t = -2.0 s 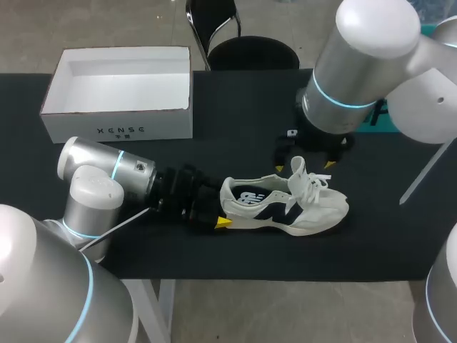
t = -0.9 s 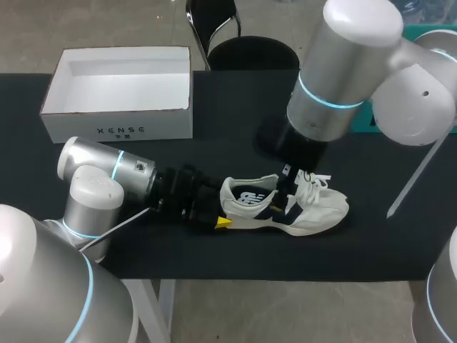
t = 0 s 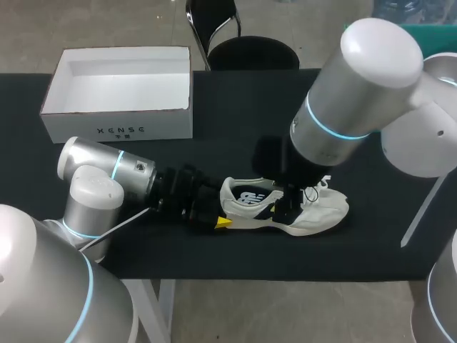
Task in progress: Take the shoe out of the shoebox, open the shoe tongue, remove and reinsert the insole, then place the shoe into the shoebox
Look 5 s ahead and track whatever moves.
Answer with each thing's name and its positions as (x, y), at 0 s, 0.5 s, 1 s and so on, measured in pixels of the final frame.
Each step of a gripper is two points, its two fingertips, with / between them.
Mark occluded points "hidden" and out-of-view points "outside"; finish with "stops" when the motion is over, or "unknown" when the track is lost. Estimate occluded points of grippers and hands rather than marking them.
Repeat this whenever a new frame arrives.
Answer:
robot's right gripper: (276, 212)/(277, 189) (275, 195)/(275, 195) (266, 193)/(266, 193) (267, 199)/(267, 199) (266, 189)/(266, 189) (272, 184)/(272, 184) (273, 190)/(273, 190) (272, 197)/(273, 190) (270, 200)/(272, 189) (267, 207)/(269, 195) (266, 203)/(267, 201)

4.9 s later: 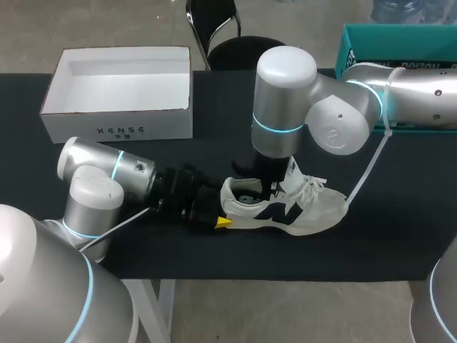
black insole with white logo: (283, 205) (285, 202) (286, 199) (285, 195) (276, 191) (262, 169) (258, 149) (259, 143) (252, 127) (253, 111) (264, 101)
robot's right gripper: (266, 203)/(267, 202) (266, 197)/(267, 196) (278, 187)/(278, 185) (278, 183)/(279, 181) (264, 179)/(264, 178) (250, 155)/(250, 154) (248, 125)/(249, 124) (249, 124)/(250, 123) (244, 115)/(245, 114) (250, 74)/(250, 74) (275, 73)/(275, 72)

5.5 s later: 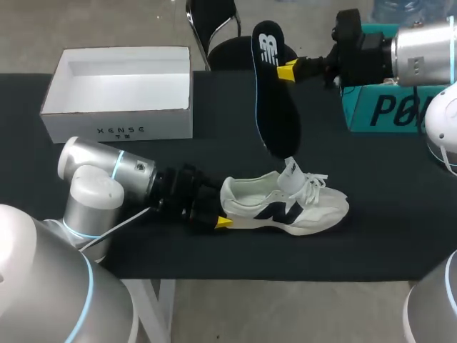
black insole with white logo: (276, 91) (275, 93) (279, 101) (284, 111) stops
robot's left gripper: (236, 197)/(232, 222) (236, 197)/(232, 222) (236, 197)/(232, 222) (236, 197)/(232, 222) (236, 197)/(232, 222) (231, 193)/(227, 223) (221, 182)/(210, 212) (224, 170)/(205, 195) (223, 169)/(205, 196) (207, 161)/(191, 190) (233, 149)/(218, 179)
robot's right gripper: (278, 73)/(278, 72) (276, 73)/(276, 72) (285, 82)/(286, 81) (291, 92)/(291, 92) stops

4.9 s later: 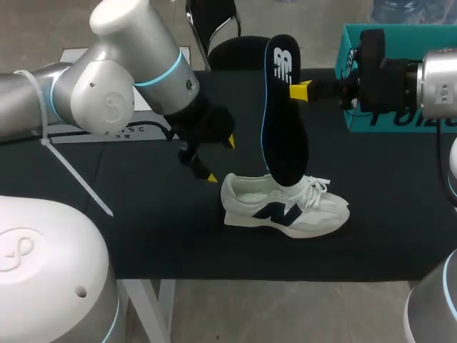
white sneaker: (285, 204) (285, 204) (285, 204) (284, 203) (282, 202) (276, 201) (271, 200) (270, 199) (273, 197) (276, 194) (272, 208)
black insole with white logo: (284, 112) (284, 112) (284, 112) (284, 112) (284, 112) (290, 108) (301, 102) (318, 102) (339, 107) (361, 112) (361, 113)
robot's left gripper: (228, 151)/(212, 181) (252, 152)/(239, 181) (270, 164)/(259, 192) (270, 180)/(267, 190) (266, 185)/(265, 186) (261, 179)/(260, 180) (254, 174)/(253, 175) (261, 177)/(260, 179) (269, 178)/(268, 179) (273, 167)/(272, 168) (276, 177)/(275, 178)
robot's right gripper: (290, 91)/(291, 91) (290, 91)/(291, 91) (290, 91)/(291, 91) (290, 91)/(291, 91) (290, 91)/(291, 91) (290, 91)/(291, 91) (298, 84)/(299, 83) (334, 81)/(334, 81) (366, 87)/(367, 86) stops

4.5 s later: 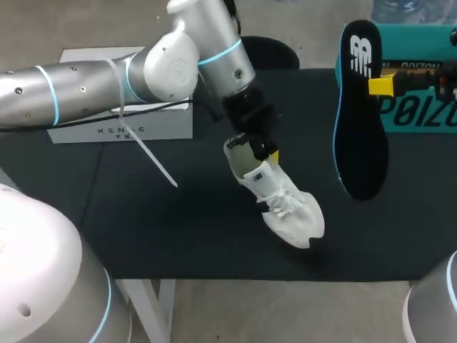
white sneaker: (276, 194) (272, 208) (276, 214) (283, 213) stops
robot's left gripper: (273, 167)/(272, 168) (276, 177)/(275, 178) (291, 197)/(289, 197) (302, 191)/(301, 191) (313, 181)/(293, 184) (304, 138)/(270, 153) (267, 127)/(238, 150) (254, 126)/(238, 160) (249, 127)/(246, 162) (255, 131)/(262, 164) (275, 129)/(281, 160)

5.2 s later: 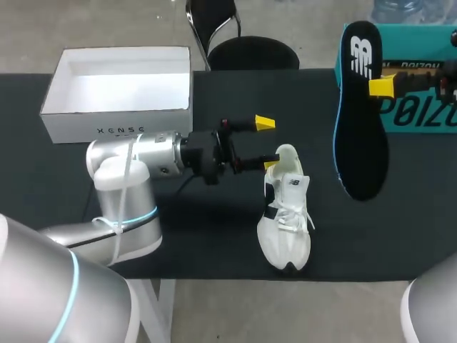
black insole with white logo: (361, 113) (361, 113) (376, 110) (361, 123) (346, 136) (331, 149) (321, 153) (312, 158) stops
robot's left gripper: (275, 127)/(280, 157) (285, 127)/(287, 157) (285, 128)/(287, 157) (285, 128)/(287, 157) (285, 128)/(287, 157) (285, 128)/(287, 157) (289, 131)/(289, 159) (296, 129)/(295, 156) (300, 140)/(299, 162) (306, 146)/(305, 150) (305, 146)/(305, 148)
robot's right gripper: (369, 88)/(370, 88) (369, 88)/(370, 88) (381, 83)/(382, 83) (371, 94)/(371, 94) (352, 112)/(352, 112) (330, 121)/(331, 121) (319, 129)/(319, 129) (310, 131)/(311, 131) (307, 129)/(307, 129) (309, 130)/(310, 130) (310, 127)/(314, 129)

